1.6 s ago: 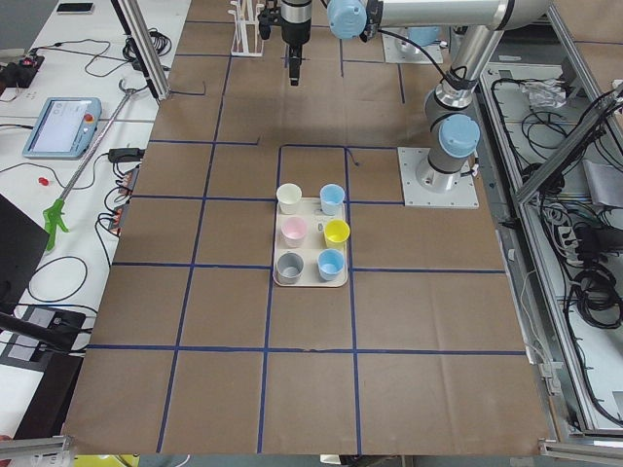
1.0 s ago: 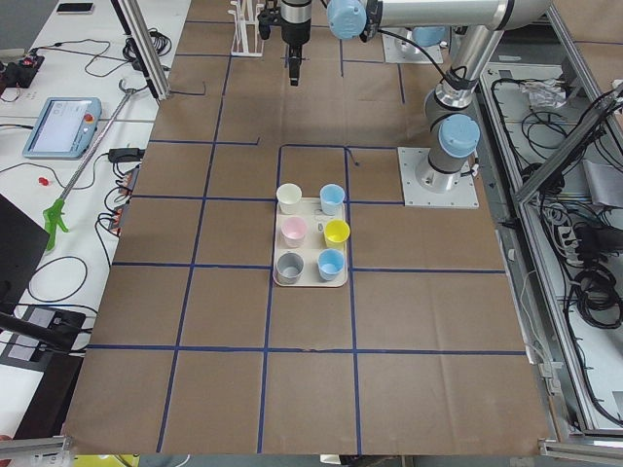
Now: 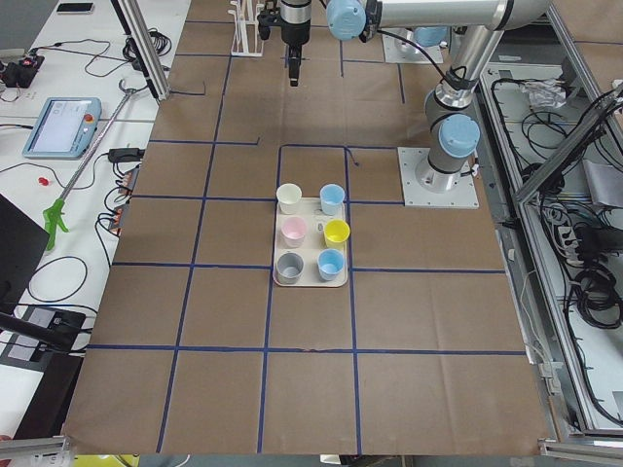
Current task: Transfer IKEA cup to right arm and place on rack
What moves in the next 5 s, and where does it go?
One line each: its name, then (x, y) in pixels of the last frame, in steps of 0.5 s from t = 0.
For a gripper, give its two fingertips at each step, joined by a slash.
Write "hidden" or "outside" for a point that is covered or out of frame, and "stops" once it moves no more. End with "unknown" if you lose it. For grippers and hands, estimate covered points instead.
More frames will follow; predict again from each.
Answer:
cream cup: (289, 198) (289, 198) (289, 198) (289, 198) (289, 198) (289, 198) (289, 198) (289, 198) (287, 196) (282, 187) (276, 179)
robot's left gripper: (294, 86)/(296, 67) (294, 87)/(296, 67) (291, 93)/(295, 73) (290, 137)/(294, 114) (285, 162)/(288, 139) (285, 187)/(287, 165) (293, 193)/(295, 171) (294, 196)/(296, 174) (294, 196)/(295, 180) (295, 192)/(295, 191) (285, 177)/(285, 176)
robot's right gripper: outside (314, 0)/outside outside outside (313, 0)/outside (312, 1)/outside (312, 1)/outside (312, 2)/outside (312, 2)/outside (312, 6)/outside (297, 4)/outside

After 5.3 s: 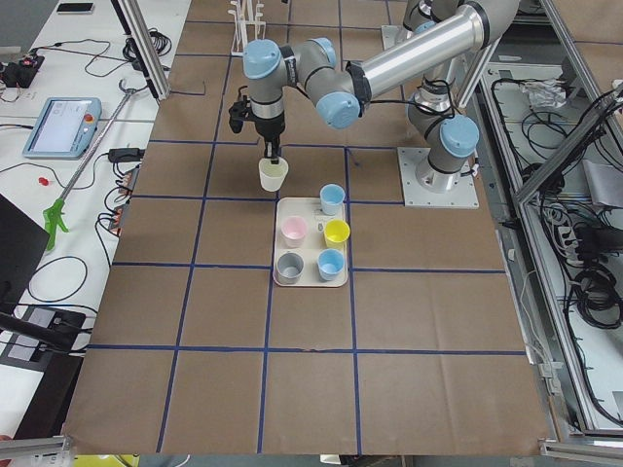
cream cup: (274, 174) (247, 149) (221, 125) (223, 100) (236, 75) (247, 60) (255, 56) stops
robot's left gripper: (275, 162)/(275, 162) (241, 138)/(241, 138) (224, 121)/(224, 120) (234, 95)/(235, 94) (251, 65)/(251, 65) (265, 52)/(265, 52) stops
robot's right gripper: (284, 4)/outside (275, 6)/(283, 9) (273, 5)/(284, 16) (280, 8)/(292, 24) (288, 12)/(301, 31) (287, 17)/(301, 36) (277, 24)/(292, 42) (266, 25)/(281, 43) (256, 34)/(271, 51) (250, 40)/(266, 57) (248, 42)/(264, 59)

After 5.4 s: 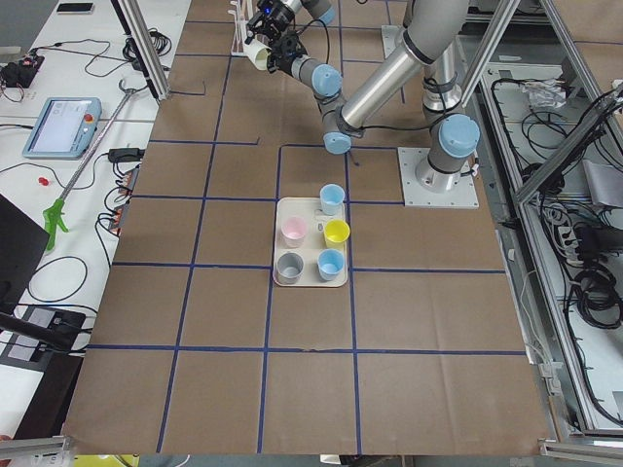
cream cup: (257, 54) (257, 54) (257, 54) (258, 54) (253, 46) (247, 34) (239, 9) hidden hidden hidden (231, 1)
robot's left gripper: (269, 50)/(269, 50) (269, 50)/(270, 50) (268, 51)/(269, 50) (260, 60)/(276, 45) (264, 81)/(280, 61) (261, 88)/(273, 65) (257, 98)/(263, 72) (266, 102)/(265, 79) (290, 95)/(285, 74) (302, 102)/(299, 83) (317, 129)/(316, 109)
robot's right gripper: (248, 46)/(264, 62) (249, 50)/(263, 63) (249, 50)/(260, 62) (248, 48)/(260, 61) (245, 44)/(256, 56) (240, 33)/(247, 41) (233, 10)/(236, 9) outside outside outside outside

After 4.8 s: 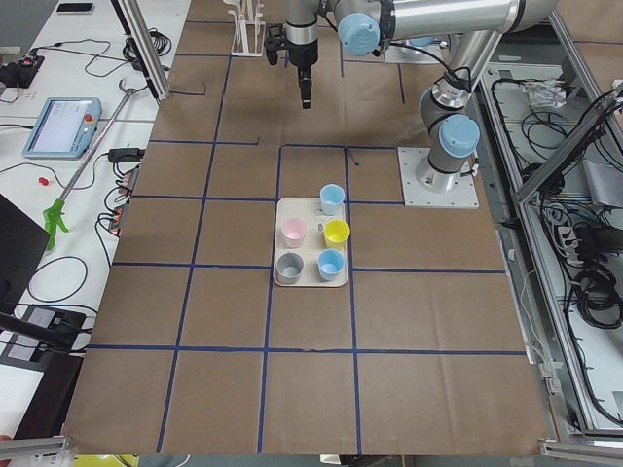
cream cup: (231, 0) (231, 2) (231, 4) (231, 8) (232, 14) (233, 20) stops
light blue cup: (332, 199) (332, 199) (332, 199) (332, 199) (332, 199) (332, 199) (327, 193) (322, 186) (317, 179) (285, 167) (259, 151)
robot's left gripper: (311, 116)/(309, 97) (330, 155)/(330, 133) (336, 176)/(336, 153) (330, 187)/(331, 163) (329, 197)/(330, 174) (329, 199)/(329, 178) (332, 195)/(332, 188) (334, 193)/(334, 192) (324, 177)/(324, 176) (291, 156)/(291, 155) (251, 146)/(252, 145)
robot's right gripper: outside (224, 0)/outside (223, 5)/outside (224, 7)/outside (225, 9)/outside outside outside outside outside outside outside/(240, 17)

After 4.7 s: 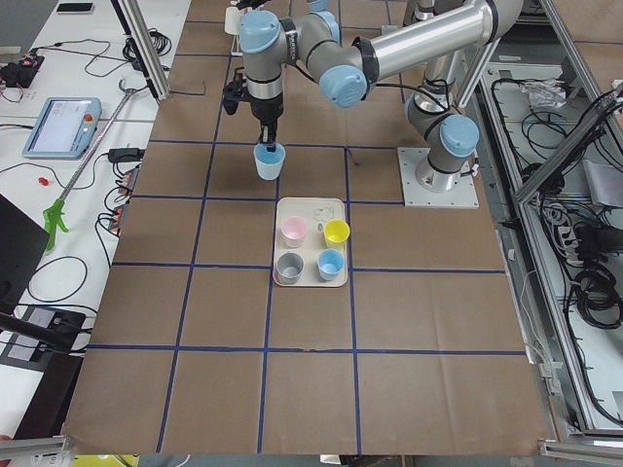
light blue cup: (270, 161) (252, 143) (233, 125) (220, 107) (230, 90) (239, 72) (249, 54) stops
robot's left gripper: (275, 152)/(275, 151) (239, 141)/(239, 140) (219, 124)/(219, 123) (231, 100)/(232, 100) (253, 65)/(254, 65) (259, 50)/(260, 50) stops
robot's right gripper: outside/(238, 7) (232, 0)/(241, 19) (238, 11)/(247, 28) (239, 14)/(248, 32) (239, 14)/(249, 33) (239, 18)/(250, 37) (240, 26)/(253, 46) (241, 32)/(254, 51) (239, 33)/(252, 53) (238, 33)/(250, 54) (237, 38)/(250, 59)

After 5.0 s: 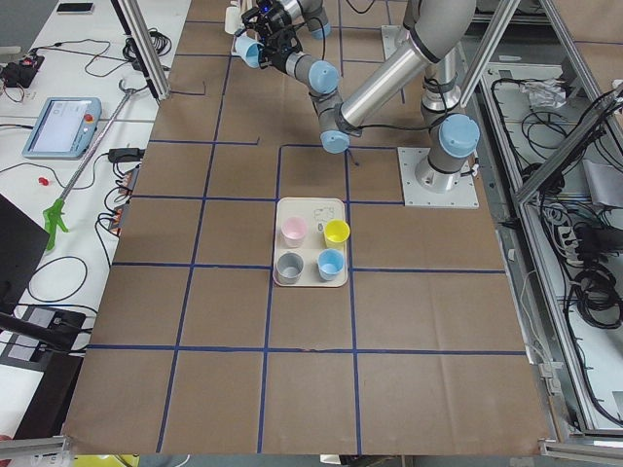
light blue cup: (249, 53) (249, 52) (249, 51) (246, 46) (240, 37) (234, 26) (227, 9) hidden hidden hidden hidden
robot's left gripper: (259, 47)/(260, 46) (259, 47)/(260, 46) (257, 48)/(259, 47) (250, 55)/(266, 43) (249, 70)/(267, 53) (255, 95)/(270, 74) (243, 106)/(253, 81) (241, 107)/(243, 82) (270, 92)/(267, 70) (283, 84)/(281, 64) (285, 82)/(285, 63)
robot's right gripper: (237, 38)/(250, 59) (237, 40)/(249, 59) (237, 43)/(247, 58) (237, 43)/(247, 58) (234, 38)/(243, 53) (223, 19)/(230, 31) (217, 5)/(220, 7) outside outside outside outside

